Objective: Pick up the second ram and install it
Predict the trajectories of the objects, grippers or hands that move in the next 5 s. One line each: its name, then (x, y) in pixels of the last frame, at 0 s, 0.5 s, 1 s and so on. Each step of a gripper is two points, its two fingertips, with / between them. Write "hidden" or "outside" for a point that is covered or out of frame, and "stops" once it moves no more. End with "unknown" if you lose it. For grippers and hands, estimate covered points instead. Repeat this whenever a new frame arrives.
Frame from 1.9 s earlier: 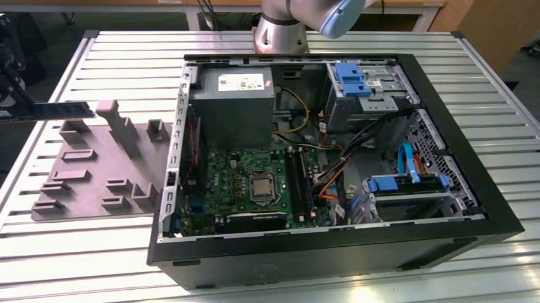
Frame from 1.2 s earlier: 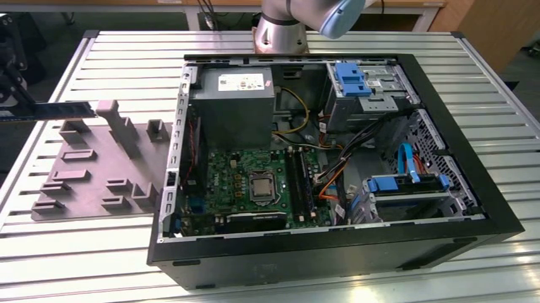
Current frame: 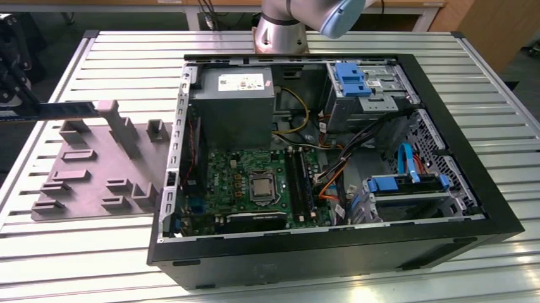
RAM stick: (35, 112) (37, 111) (39, 111) (40, 111) (42, 111) (44, 111) (45, 111) (47, 111) (49, 111) stops
gripper: (35, 114)/(34, 116) (37, 114)/(35, 116) (38, 114)/(37, 116) (39, 114)/(38, 116) (41, 114)/(40, 116) (42, 114)/(41, 116) (44, 114)/(43, 116) (46, 114)/(45, 116) (47, 114)/(46, 116) (50, 114)/(49, 116) (52, 114)/(51, 116)

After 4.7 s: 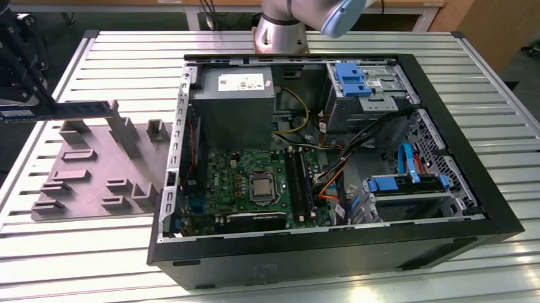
RAM stick: (51, 111) (53, 111) (55, 111) (57, 111) (59, 111) (61, 111) (63, 111) (65, 111) (68, 111) stops
gripper: (51, 114)/(49, 116) (53, 114)/(52, 116) (54, 114)/(53, 116) (56, 113)/(55, 116) (58, 113)/(57, 116) (60, 113)/(58, 116) (61, 113)/(60, 116) (63, 113)/(62, 115) (65, 113)/(64, 115) stops

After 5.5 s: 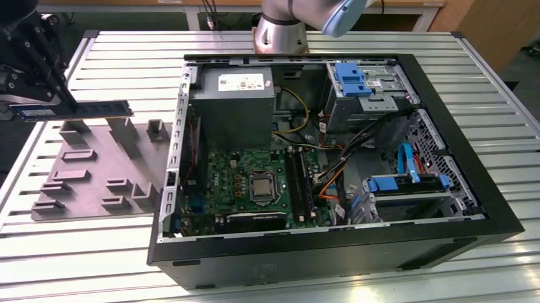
RAM stick: (73, 111) (76, 110) (78, 110) (80, 110) (83, 110) (85, 110) (88, 110) (91, 110) (93, 110) (96, 110) (99, 109)
gripper: (71, 113)/(70, 115) (73, 113)/(72, 115) (75, 113)/(74, 115) (78, 113)/(77, 115) (80, 113)/(79, 115) (82, 113)/(81, 115) (85, 113)/(84, 115) (88, 113)/(87, 115) (90, 112)/(89, 115) (93, 112)/(92, 115) (95, 112)/(95, 114)

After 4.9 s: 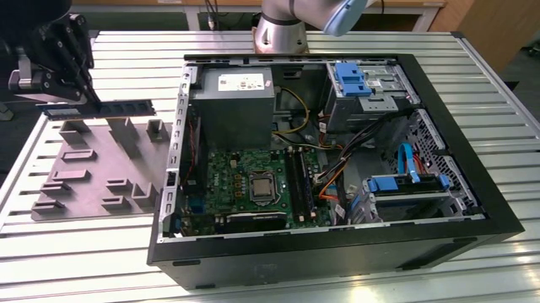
RAM stick: (98, 109) (101, 109) (105, 109) (108, 109) (111, 109) (114, 109) (117, 109) (120, 109) (122, 109) (125, 109) (128, 109)
gripper: (95, 112)/(94, 115) (98, 112)/(97, 114) (101, 112)/(101, 114) (104, 112)/(104, 114) (107, 112)/(107, 114) (110, 112)/(109, 114) (113, 112)/(112, 114) (116, 112)/(115, 114) (119, 112)/(119, 114) (122, 112)/(121, 114) (125, 111)/(124, 114)

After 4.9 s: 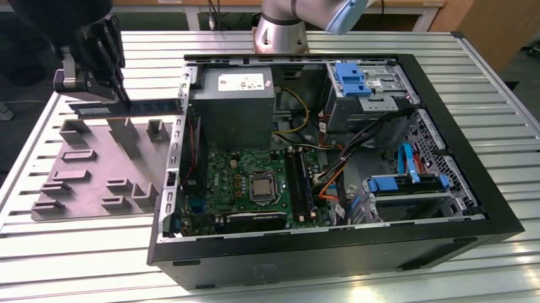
RAM stick: (127, 109) (131, 109) (133, 109) (136, 109) (138, 109) (140, 109) (143, 109) (145, 109) (148, 109) (151, 109) (153, 108)
gripper: (124, 111)/(123, 114) (127, 111)/(126, 113) (129, 111)/(128, 113) (131, 111)/(131, 113) (134, 111)/(133, 113) (136, 111)/(136, 113) (139, 111)/(138, 113) (141, 111)/(141, 113) (144, 111)/(143, 113) (146, 111)/(146, 113) (149, 111)/(148, 113)

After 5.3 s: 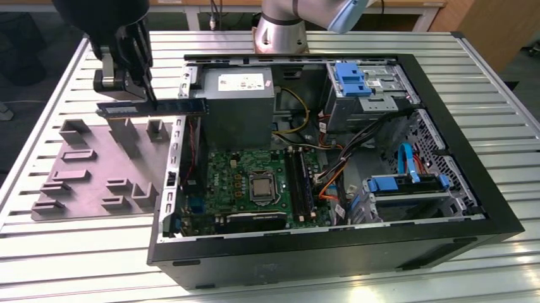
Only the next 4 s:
RAM stick: (154, 108) (157, 108) (159, 108) (161, 108) (163, 108) (165, 108) (168, 108) (170, 108) (172, 108)
gripper: (150, 111)/(150, 113) (153, 111)/(152, 113) (155, 110)/(155, 113) (157, 110)/(157, 112) (159, 110)/(159, 112) (162, 110)/(161, 112) (164, 110)/(164, 112) stops

